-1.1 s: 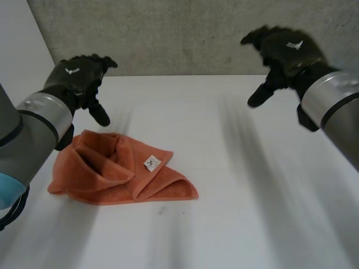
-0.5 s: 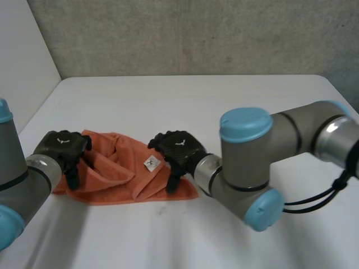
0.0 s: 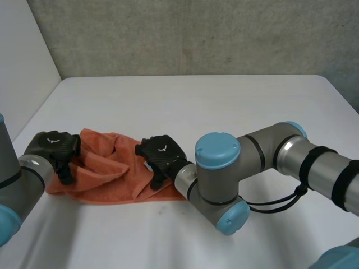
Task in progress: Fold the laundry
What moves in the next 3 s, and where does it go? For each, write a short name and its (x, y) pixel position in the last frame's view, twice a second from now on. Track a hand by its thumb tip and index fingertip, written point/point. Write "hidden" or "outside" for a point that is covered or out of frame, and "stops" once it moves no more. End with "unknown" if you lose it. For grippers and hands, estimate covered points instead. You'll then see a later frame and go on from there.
orange towel: (116, 170) (114, 170) (160, 101) (167, 121) (177, 116) (187, 146) (187, 146)
left robot hand: (67, 181)/(77, 153) (61, 164)/(70, 150) (16, 59)/(23, 42) (70, 67)/(77, 53) (99, 104)/(110, 90) (120, 159)/(141, 110) (114, 177)/(119, 123)
right robot hand: (155, 187)/(137, 152) (156, 178)/(148, 163) (268, 38)/(263, 22) (288, 57)/(284, 46) (279, 101)/(275, 91) (294, 141)/(277, 93) (284, 153)/(277, 111)

